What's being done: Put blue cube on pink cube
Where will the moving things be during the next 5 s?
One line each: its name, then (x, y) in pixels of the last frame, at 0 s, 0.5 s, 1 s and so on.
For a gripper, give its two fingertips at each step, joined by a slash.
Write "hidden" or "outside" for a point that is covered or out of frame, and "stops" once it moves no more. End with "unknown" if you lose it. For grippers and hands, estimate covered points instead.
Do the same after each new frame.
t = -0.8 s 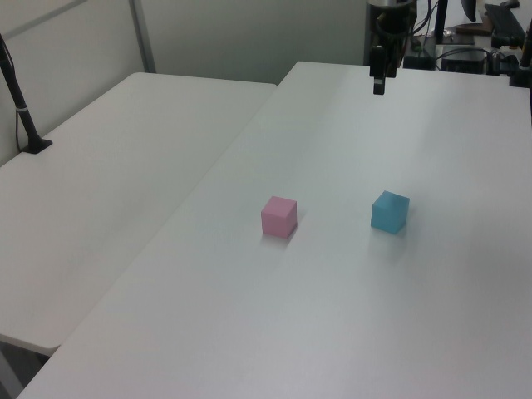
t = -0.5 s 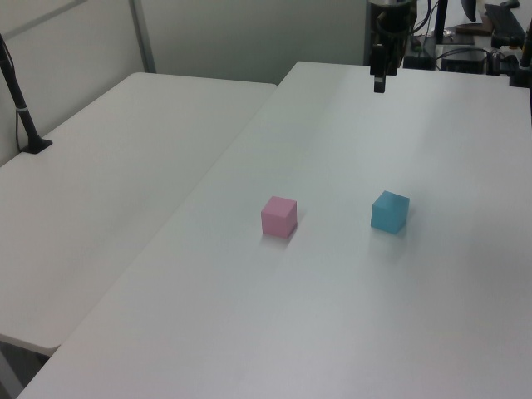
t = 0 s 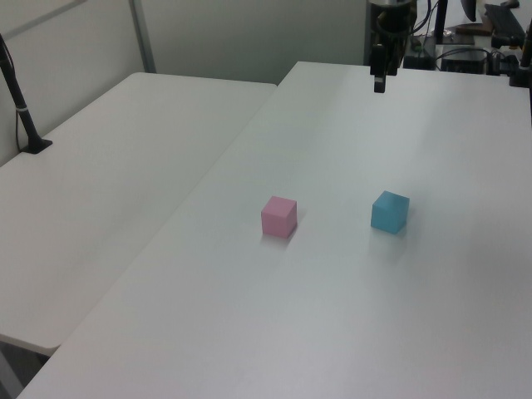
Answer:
blue cube: (390, 212) (390, 212) (390, 212) (390, 214) (389, 211) (391, 214) (391, 214) (388, 211) (354, 160) (298, 165) (283, 189)
gripper: (392, 76)/(381, 92) (392, 105)/(380, 123) (392, 172)/(378, 194) (394, 203)/(382, 227) (390, 193)/(378, 217) (399, 184)/(388, 209) (399, 198)/(389, 223) (393, 204)/(387, 220) (360, 154)/(353, 168) (302, 159)/(293, 172) (290, 182)/(280, 195)

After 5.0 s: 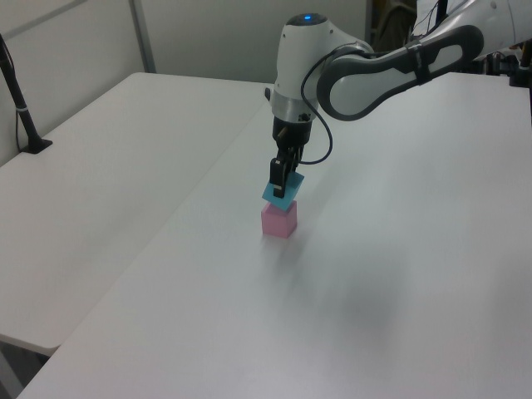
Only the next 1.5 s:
gripper: (290, 182)/(280, 195) (291, 189)/(280, 204) (293, 174)/(276, 192) (360, 100)/(342, 117)

